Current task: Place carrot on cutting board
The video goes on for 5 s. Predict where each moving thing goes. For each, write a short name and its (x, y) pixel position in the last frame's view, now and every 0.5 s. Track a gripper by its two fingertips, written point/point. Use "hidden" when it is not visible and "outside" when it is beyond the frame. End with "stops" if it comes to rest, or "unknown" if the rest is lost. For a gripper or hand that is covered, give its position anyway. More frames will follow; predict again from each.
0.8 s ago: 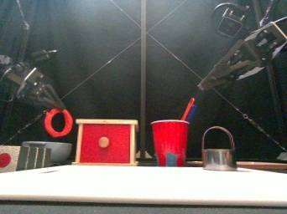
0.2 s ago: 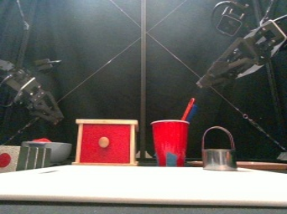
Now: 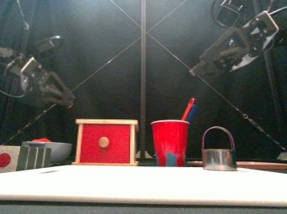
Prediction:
left gripper: (74, 98)/(70, 107) (78, 62)/(81, 75) (80, 58)/(83, 71) (81, 57)/(83, 71) (82, 55)/(85, 68) (82, 55)/(85, 68) (84, 59)/(87, 72) (86, 61)/(89, 73) (87, 61)/(89, 73) stops
right gripper: (191, 71)/(192, 74) (189, 34)/(183, 49) (187, 40)/(181, 54) (186, 43)/(180, 57) (181, 51)/(178, 65) (204, 50)/(197, 72) outside outside outside outside outside

